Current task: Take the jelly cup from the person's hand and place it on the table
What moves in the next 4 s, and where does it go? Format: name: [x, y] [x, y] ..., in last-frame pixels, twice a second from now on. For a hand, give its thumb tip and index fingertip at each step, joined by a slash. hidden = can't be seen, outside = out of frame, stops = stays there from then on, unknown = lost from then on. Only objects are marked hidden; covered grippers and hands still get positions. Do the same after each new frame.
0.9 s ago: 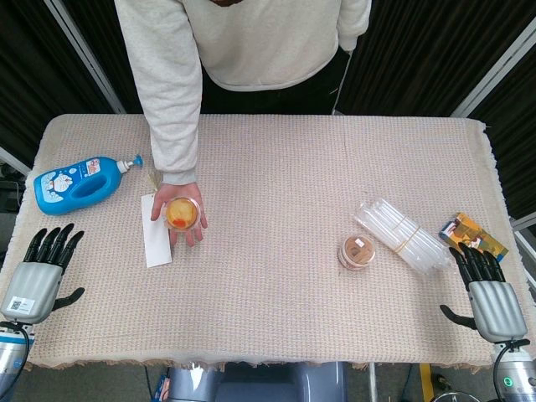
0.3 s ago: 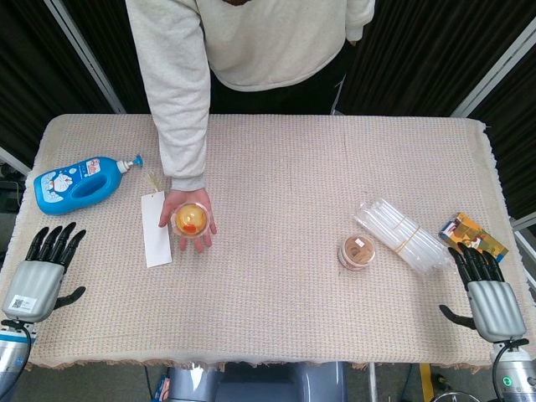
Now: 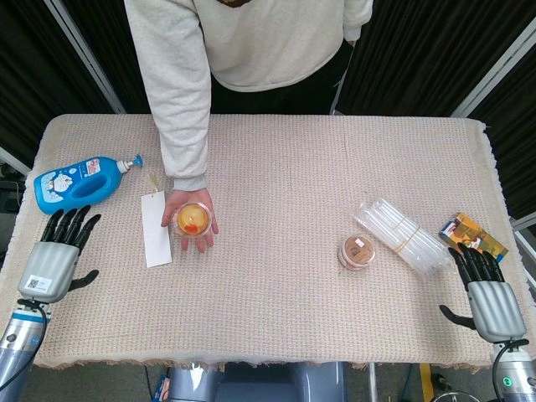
orange jelly cup: [192, 219] [188, 219] [188, 219] [194, 212] [187, 213] [156, 237] [139, 271] [148, 286] [148, 286]
left robot hand: [97, 271]/[100, 215] [132, 246]/[140, 197] [177, 242]/[189, 196] [186, 232]/[197, 191] [181, 231]/[190, 193] [150, 256]/[159, 218] [128, 289]/[143, 250] [120, 298]/[134, 248] [101, 289]/[109, 232]
person's hand: [163, 226]/[184, 250] [159, 225]/[180, 250] [158, 224]/[179, 250] [157, 226]/[177, 252] [157, 227]/[178, 253] [158, 227]/[180, 251] [156, 224]/[180, 248] [155, 221]/[179, 245] [155, 219]/[179, 242]

